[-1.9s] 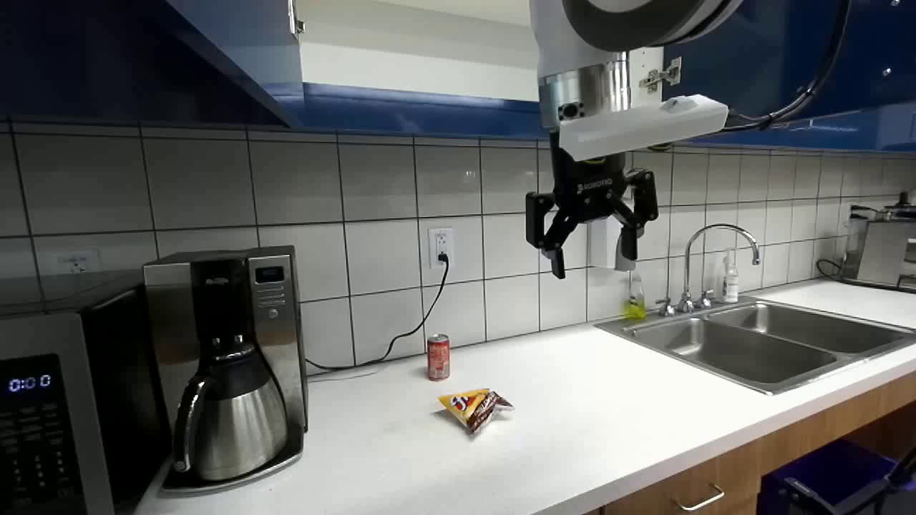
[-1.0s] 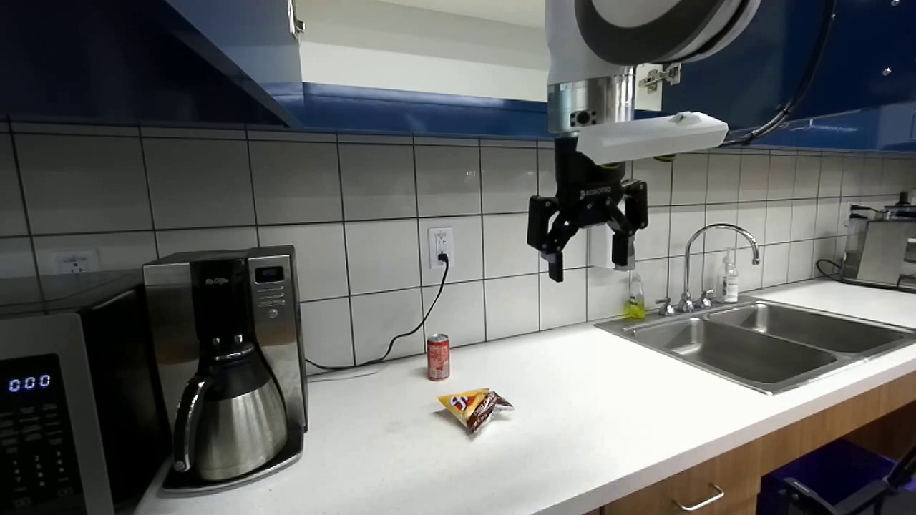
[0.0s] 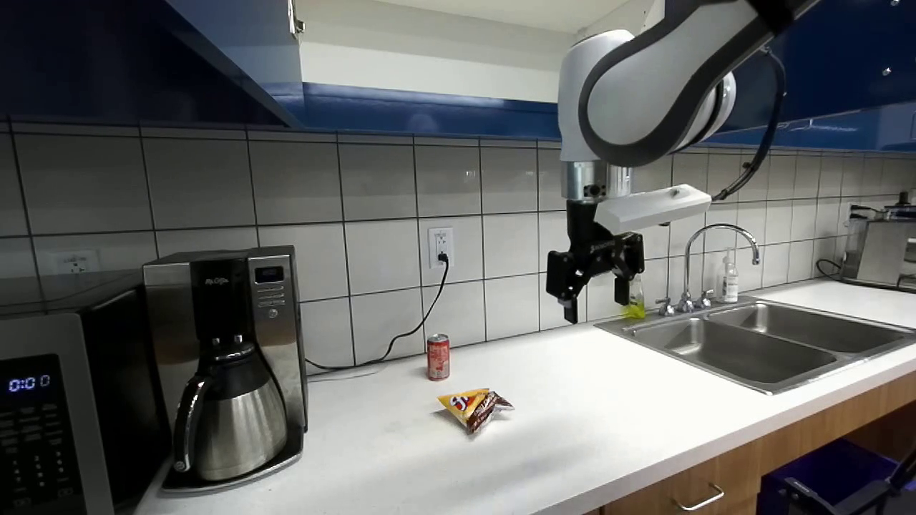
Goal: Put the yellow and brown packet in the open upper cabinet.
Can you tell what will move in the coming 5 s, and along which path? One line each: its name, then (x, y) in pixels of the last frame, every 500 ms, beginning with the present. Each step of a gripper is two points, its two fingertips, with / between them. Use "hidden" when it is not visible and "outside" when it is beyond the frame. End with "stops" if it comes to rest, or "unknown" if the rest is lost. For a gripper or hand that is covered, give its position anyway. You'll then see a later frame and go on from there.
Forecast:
gripper: (618, 301)/(574, 319) (586, 331)/(548, 349) (558, 349)/(524, 368) (554, 352)/(520, 370) (553, 355)/(519, 374) (530, 363)/(498, 381) (512, 378)/(482, 396) (500, 382)/(470, 400) (499, 393)/(471, 409) (492, 403)/(480, 410) (484, 402)/(483, 403)

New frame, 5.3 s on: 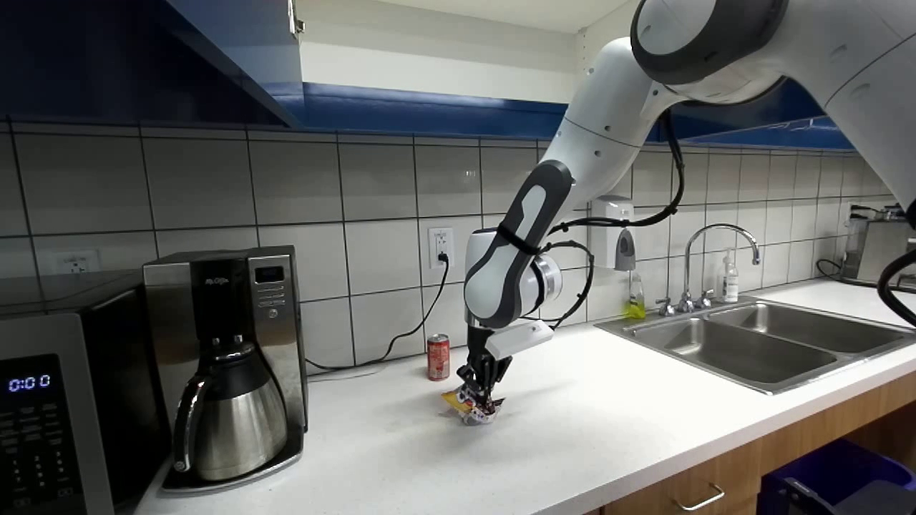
yellow and brown snack packet: (472, 406) (475, 397) (477, 370) (482, 362) (491, 363) (498, 362) (506, 357) (510, 347) (516, 334) (518, 311) (513, 279)
gripper: (485, 402)/(484, 403) (487, 393)/(487, 394) (487, 368)/(486, 368) (491, 357)/(490, 357) (501, 358)/(501, 358) (510, 358)/(510, 358) (519, 351)/(518, 351) (523, 343)/(522, 343) (531, 330)/(530, 330) (533, 307)/(532, 307) (526, 275)/(525, 275)

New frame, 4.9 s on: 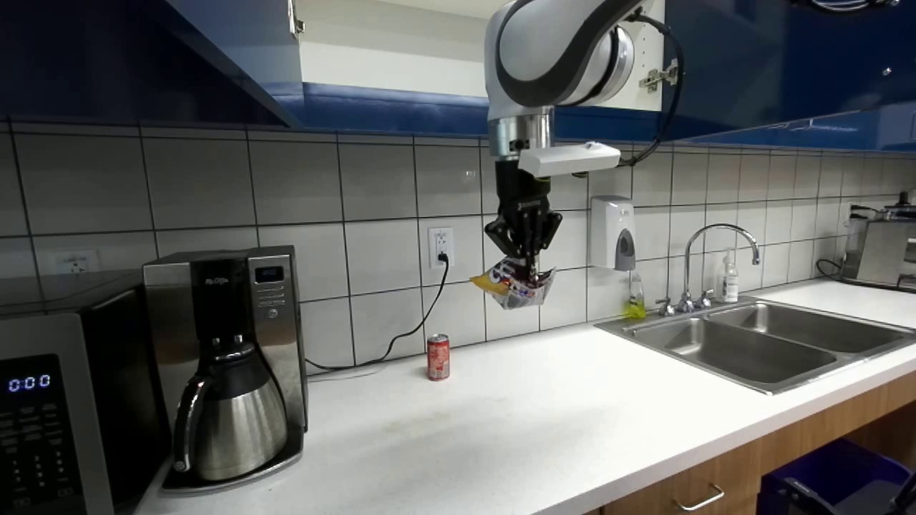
yellow and brown snack packet: (514, 283) (511, 249) (507, 215) (501, 184) (495, 150) (488, 115) (480, 86) (474, 69) (468, 63) (455, 61) (448, 64)
gripper: (527, 279)/(527, 279) (520, 245)/(520, 245) (521, 208)/(520, 208) (512, 179)/(511, 179) (508, 143)/(507, 144) (499, 108)/(498, 109) (492, 76)/(492, 76) (486, 60)/(485, 61) (480, 56)/(479, 57) (463, 55)/(462, 55) (458, 59)/(457, 59)

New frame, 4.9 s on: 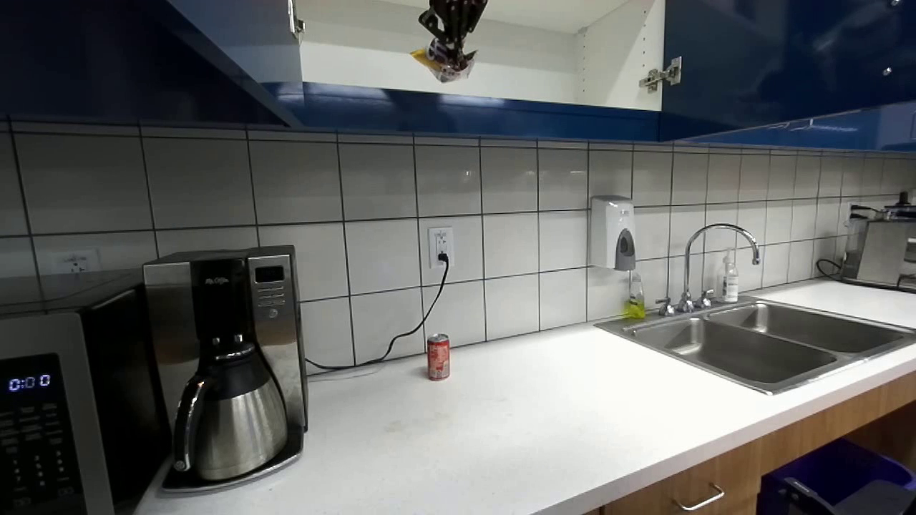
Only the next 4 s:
yellow and brown snack packet: (445, 60) (456, 74) (465, 89) stops
gripper: (456, 57)/(456, 57) (468, 74)/(467, 74) (476, 90)/(475, 90) (487, 86)/(468, 97) (492, 66)/(461, 86) (498, 53)/(464, 74) (503, 50)/(464, 73) (515, 104)/(473, 127) (539, 192)/(494, 212)

